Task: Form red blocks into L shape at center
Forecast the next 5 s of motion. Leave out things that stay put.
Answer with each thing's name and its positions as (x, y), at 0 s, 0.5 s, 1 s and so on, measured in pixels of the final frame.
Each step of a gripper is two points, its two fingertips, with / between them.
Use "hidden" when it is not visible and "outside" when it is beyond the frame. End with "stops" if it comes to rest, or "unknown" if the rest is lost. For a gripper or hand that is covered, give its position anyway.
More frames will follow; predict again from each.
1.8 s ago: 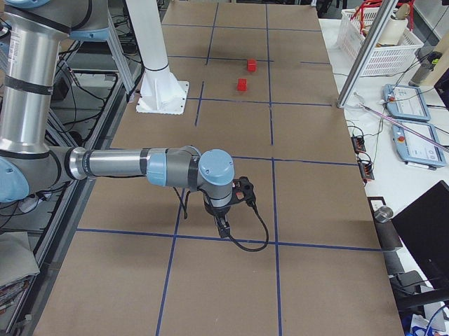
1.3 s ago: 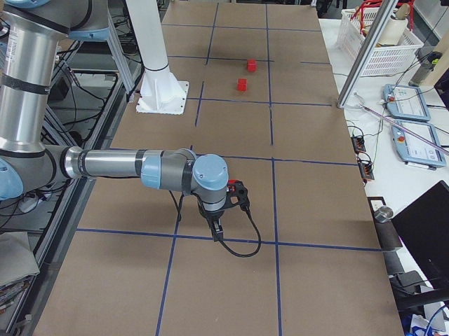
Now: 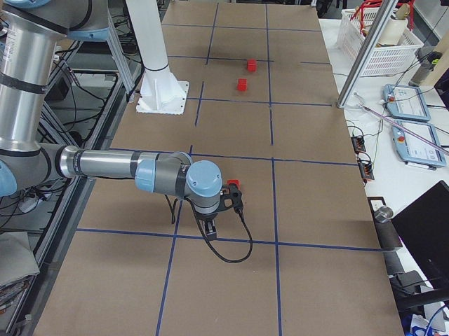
red block: (234, 187) (234, 187) (234, 187) (234, 187) (234, 187) (234, 187) (234, 186) (232, 160) (229, 124) (226, 90) (227, 91)
robot's right gripper: (204, 209)/(210, 234) (205, 206)/(212, 230) (218, 194)/(221, 217) (226, 177)/(225, 196) (230, 174)/(229, 192) (231, 175)/(231, 192) (231, 179)/(231, 193) (232, 164)/(232, 174) (230, 117)/(228, 126) (226, 86)/(223, 93) (227, 87)/(224, 93)

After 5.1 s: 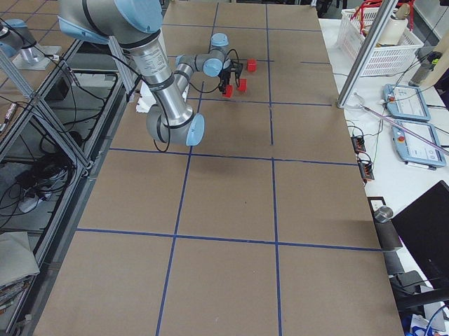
robot's left gripper: outside outside outside outside outside (249, 5)/(246, 9) (246, 30)/(244, 32) (236, 62)/(233, 66) (234, 75)/(231, 82) (237, 80)/(235, 88) (241, 81)/(239, 89)
robot's right gripper: (227, 88)/(224, 94) (226, 92)/(224, 98) (226, 94)/(224, 100) (226, 91)/(224, 99) (226, 80)/(224, 91) (224, 79)/(222, 92) (221, 93)/(219, 107) (219, 100)/(218, 114) stops

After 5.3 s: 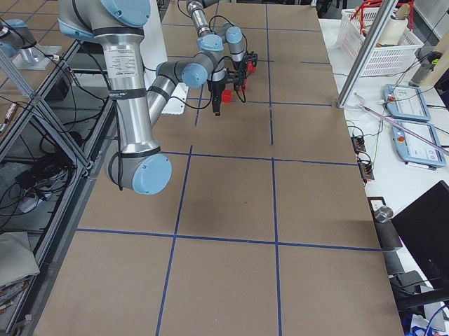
red block: (241, 85) (238, 89) (236, 93) (234, 96) stops
robot's left gripper: (243, 82)/(241, 89) (244, 85)/(244, 90) (240, 91)/(240, 96) (235, 95)/(234, 100) (234, 95)/(234, 100) (234, 92)/(234, 101) (240, 84)/(239, 92) (254, 70)/(254, 79) (259, 58)/(259, 65) (254, 55)/(256, 62) (251, 57)/(254, 64)

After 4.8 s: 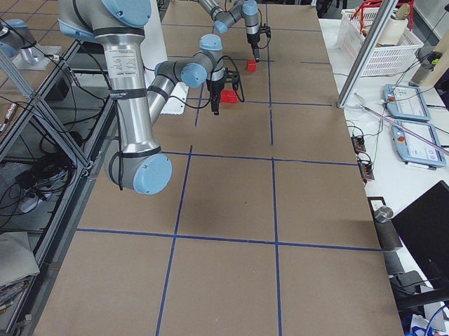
red block: (251, 65) (251, 65) (251, 65) (252, 65) (246, 67) (239, 71) (236, 74) (235, 82) (235, 88) stops
robot's left gripper: (252, 56)/(254, 63) (250, 60)/(252, 67) (249, 63)/(251, 69) (250, 64)/(251, 69) (247, 61)/(251, 65) (232, 72)/(240, 73) (229, 76)/(238, 76) (230, 82)/(239, 82) (229, 86)/(238, 86) stops

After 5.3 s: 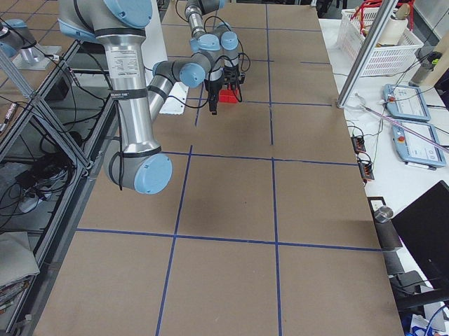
robot's left gripper: (226, 90)/(235, 89) (224, 88)/(239, 88) (230, 81)/(246, 80) (232, 71)/(247, 72) (239, 54)/(249, 59) (247, 34)/(252, 41) (256, 17)/(257, 24) (261, 1)/(260, 8) outside/(258, 3) outside outside
robot's right gripper: (216, 101)/(215, 114) (216, 101)/(214, 114) (216, 101)/(214, 115) (216, 103)/(214, 116) (223, 111)/(219, 126) (230, 129)/(226, 145) (230, 147)/(226, 165) (226, 168)/(223, 190) (220, 185)/(218, 209) (217, 190)/(216, 214) (215, 191)/(213, 215)

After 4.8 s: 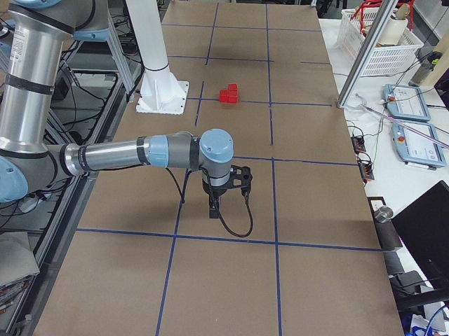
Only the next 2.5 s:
robot's right gripper: (215, 191)/(214, 214) (214, 191)/(212, 215) (208, 193)/(207, 217) stops

